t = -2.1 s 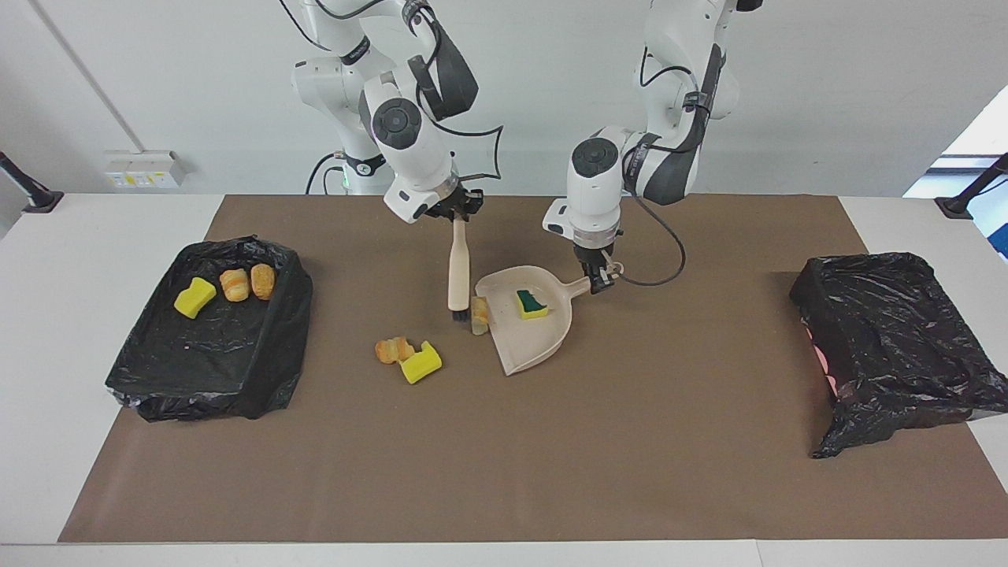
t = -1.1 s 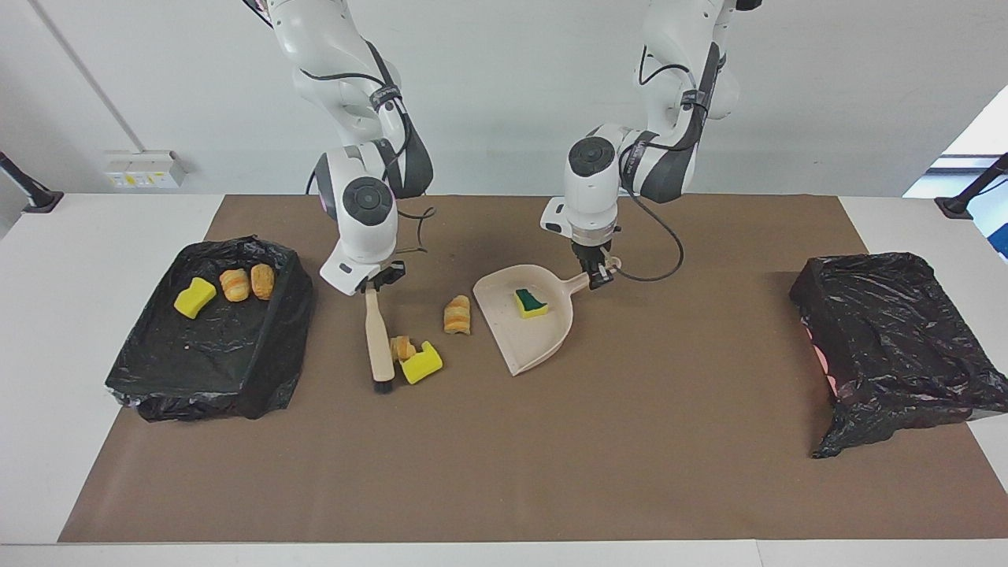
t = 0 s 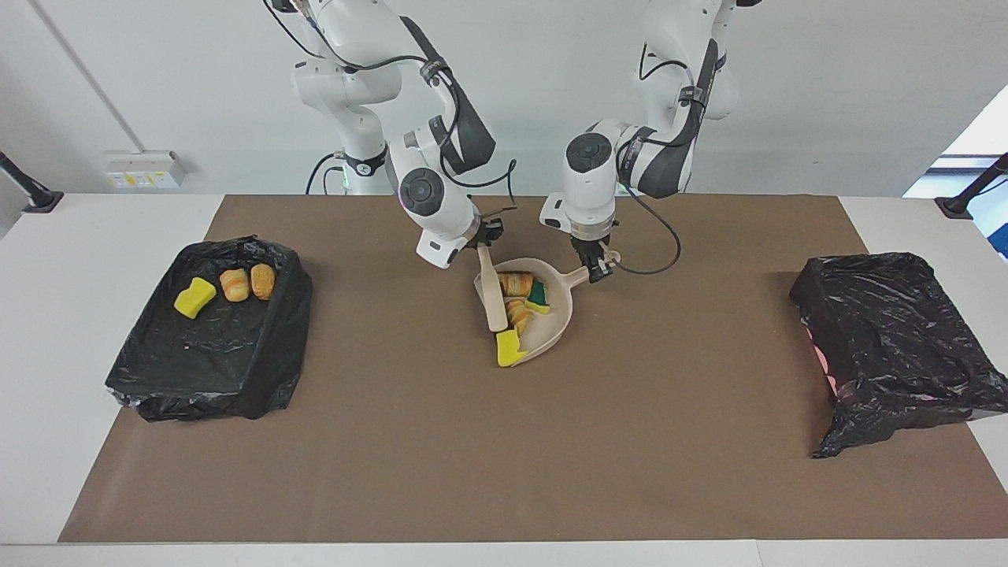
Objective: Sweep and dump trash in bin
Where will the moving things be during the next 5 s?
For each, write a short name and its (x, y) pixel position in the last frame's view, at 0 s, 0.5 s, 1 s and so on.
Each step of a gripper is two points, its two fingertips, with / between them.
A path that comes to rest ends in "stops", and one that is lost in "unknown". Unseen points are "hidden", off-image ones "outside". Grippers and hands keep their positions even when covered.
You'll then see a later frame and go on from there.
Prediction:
wooden hand brush: (491, 288) (486, 272) (467, 276) (435, 292) (479, 257) (488, 243) stops
beige dustpan: (528, 309) (536, 310) (545, 313) (558, 317) (607, 324) (689, 312) (800, 307) (887, 305) (956, 303) (983, 300) (1000, 290)
green-topped yellow sponge: (537, 296) (547, 300) (555, 303) (569, 309) (615, 318) (698, 306) (807, 299) (897, 296) (971, 293) stops
yellow sponge piece: (509, 346) (515, 338) (521, 334) (534, 337) (578, 343) (661, 328) (779, 324) (866, 327) (930, 330) (914, 350) (920, 387)
small orange croissant: (518, 315) (527, 315) (535, 318) (547, 322) (593, 329) (676, 317) (787, 309) (873, 309) (943, 311) (925, 328) (929, 339)
striped bread piece: (515, 283) (525, 286) (532, 288) (547, 292) (591, 298) (670, 284) (770, 277) (853, 276) (923, 277) (905, 294) (893, 324)
robot's left gripper: (587, 271)/(594, 281) (598, 277)/(604, 288) (603, 279)/(608, 290) (623, 291)/(628, 302) (677, 302)/(683, 314) (766, 294)/(773, 307) (879, 278)/(891, 292) (981, 269)/(996, 281) outside outside outside
robot's right gripper: (477, 246)/(488, 243) (469, 215)/(480, 212) (452, 238)/(463, 234) (429, 245)/(440, 245) (475, 214)/(486, 214) (483, 203)/(493, 203) (485, 199)/(495, 199) (487, 210)/(496, 209) (475, 215)/(512, 213) (428, 243)/(471, 245) (404, 232)/(451, 236)

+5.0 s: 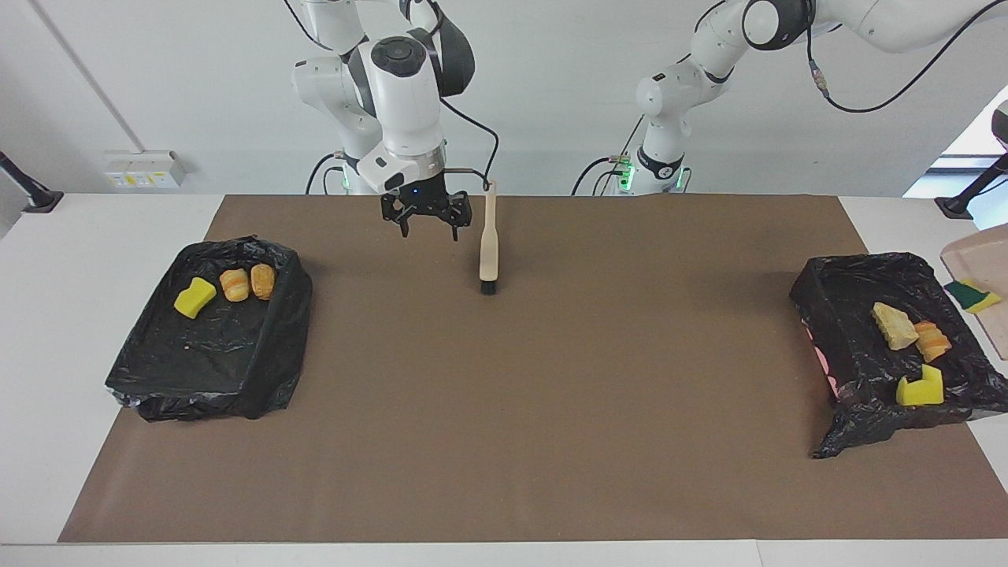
beige dustpan: (1002, 290) (986, 290) (880, 318) (781, 356) (687, 379) (599, 399) (556, 404) (516, 411) (498, 409) stops
green-topped yellow sponge: (972, 296) (919, 296) hidden (917, 296) stops
robot's left gripper: outside outside (977, 261)/(990, 276) (845, 303)/(859, 316) (718, 326)/(733, 335) (611, 319)/(627, 323) (548, 320)/(565, 321) (503, 343)/(518, 343) (489, 339)/(504, 339) (487, 339)/(513, 340) (539, 312)/(589, 316)
robot's right gripper: (407, 234)/(453, 237) (356, 213)/(407, 219) (317, 202)/(368, 210) (234, 180)/(287, 184) (213, 179)/(266, 182) (208, 184)/(262, 189) (221, 192)/(277, 196) stops

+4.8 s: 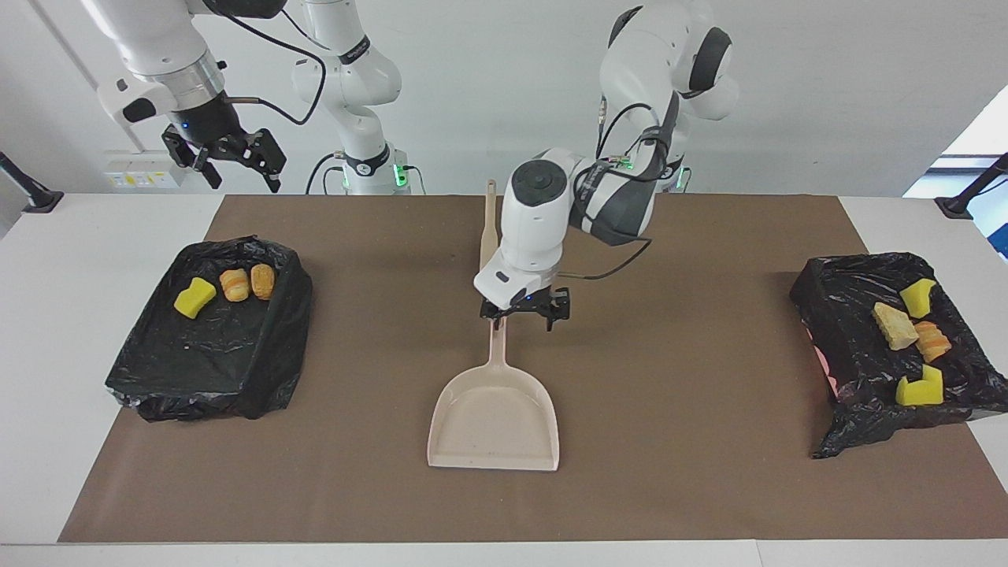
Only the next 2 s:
robot's left gripper: (499, 327)/(546, 328) (624, 276)/(677, 282) (749, 204)/(808, 216) (769, 177)/(828, 188) (779, 183)/(839, 193)

